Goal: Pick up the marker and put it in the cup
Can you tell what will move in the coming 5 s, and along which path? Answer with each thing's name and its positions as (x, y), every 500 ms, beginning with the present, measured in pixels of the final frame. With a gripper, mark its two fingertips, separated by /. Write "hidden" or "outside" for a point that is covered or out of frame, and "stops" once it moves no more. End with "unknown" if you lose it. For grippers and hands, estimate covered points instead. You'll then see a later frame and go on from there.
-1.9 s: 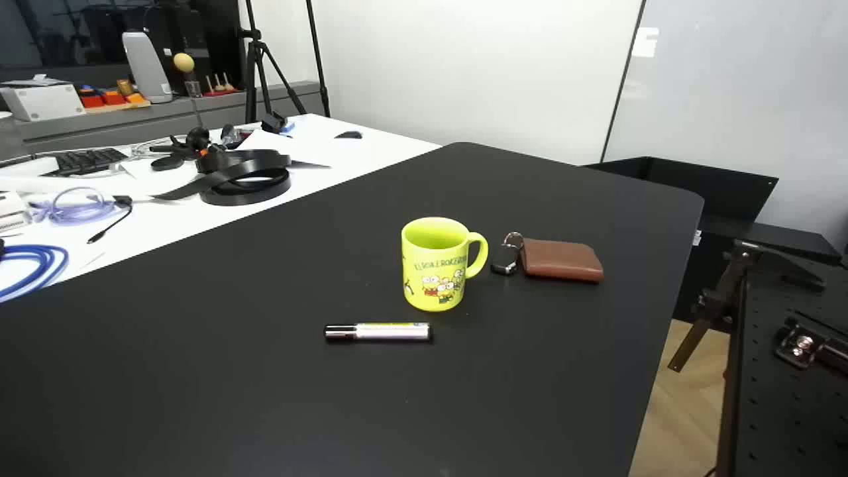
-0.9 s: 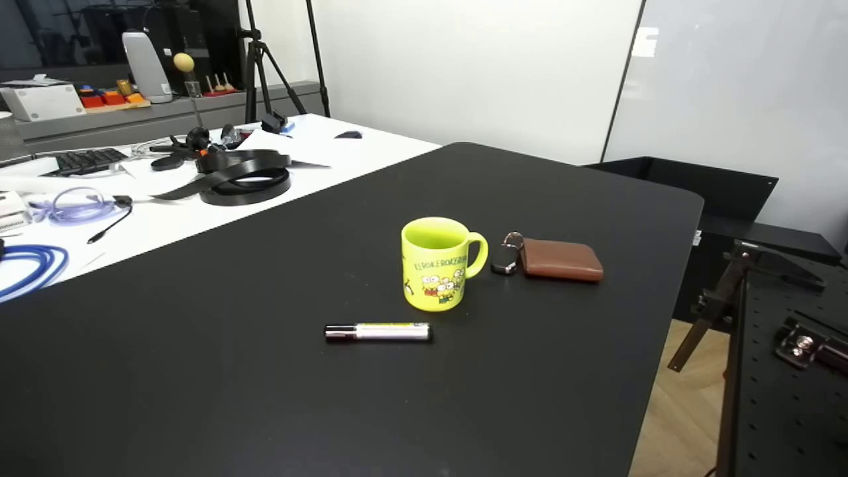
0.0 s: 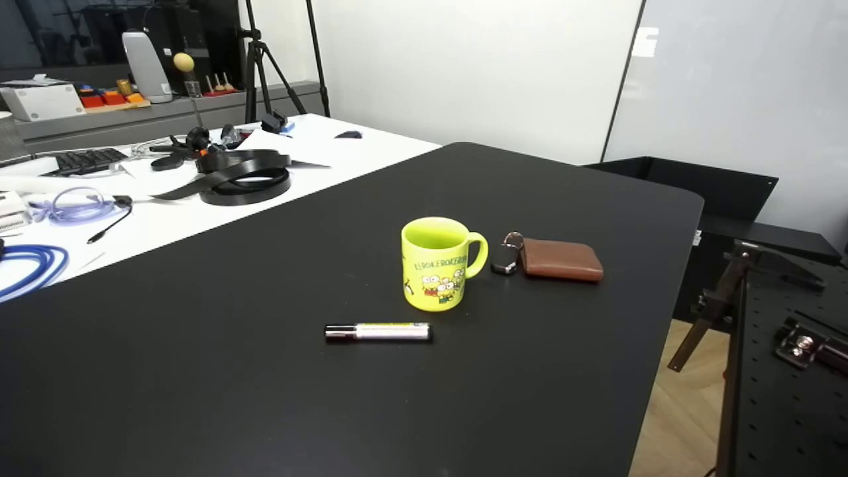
gripper: outside outside/(386, 11) (381, 116)/(379, 150) (397, 166)/(402, 204) (369, 174)/(358, 221) (378, 239)/(355, 291) (389, 266)/(366, 321) (398, 284)/(379, 340) (397, 287)/(378, 342) (392, 303)/(378, 358) (380, 319)/(370, 360)

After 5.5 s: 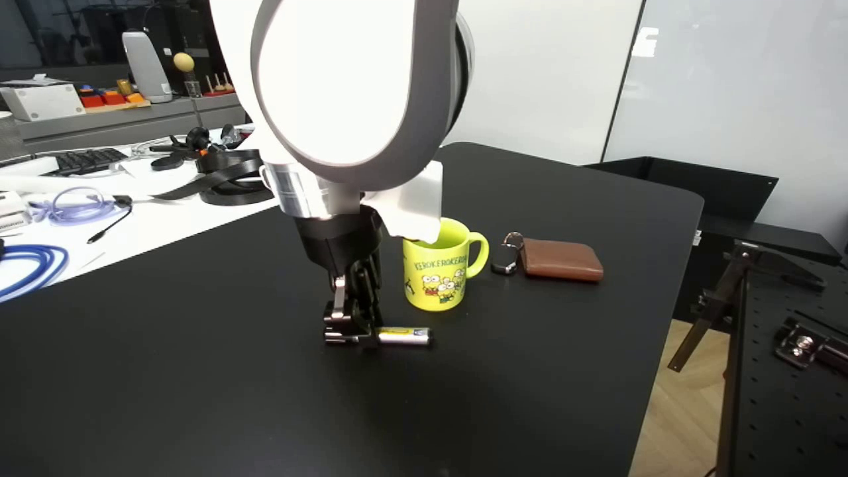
black-capped white marker: (378, 335) (375, 287) (377, 241) (404, 206) (431, 177) (463, 183) (481, 178) (478, 179) (475, 180) (468, 192) (465, 205)
gripper: (373, 331)/(370, 344) (368, 315)/(364, 327) (369, 230)/(363, 242) (411, 175)/(399, 181) (421, 183)/(408, 188) (461, 187)/(449, 193) (477, 187)/(461, 190) (475, 181)/(458, 182) (479, 190)/(462, 191) (471, 207)/(456, 208) (469, 218)/(454, 219)

